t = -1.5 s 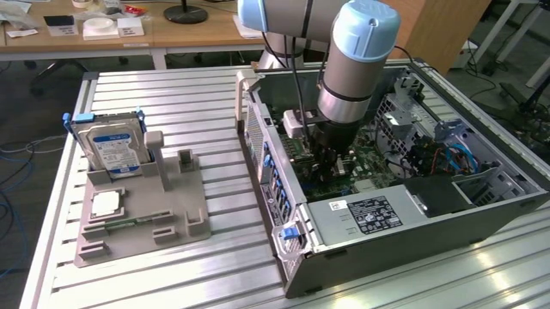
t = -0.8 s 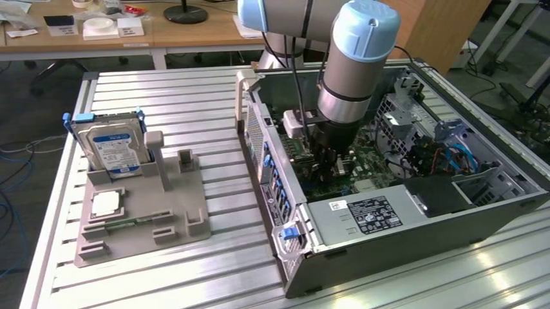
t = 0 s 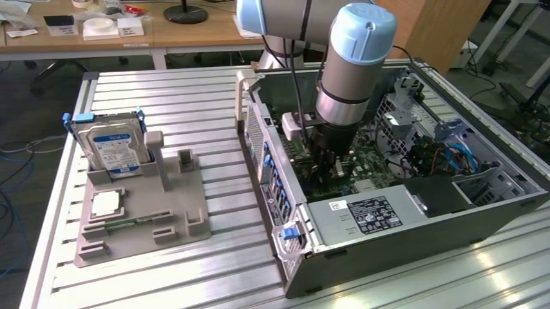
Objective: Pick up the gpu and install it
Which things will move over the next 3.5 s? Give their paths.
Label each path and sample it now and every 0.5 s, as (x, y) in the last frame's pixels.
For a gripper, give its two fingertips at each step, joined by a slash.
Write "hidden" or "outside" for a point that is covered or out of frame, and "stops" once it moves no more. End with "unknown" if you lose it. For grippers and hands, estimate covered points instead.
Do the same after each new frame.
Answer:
gripper: (314, 179)/(317, 186) (314, 179)/(317, 187) (314, 179)/(317, 187) (314, 177)/(318, 187) (316, 171)/(320, 181) (319, 164)/(323, 173) (321, 158)/(325, 168) (321, 159)/(324, 166)

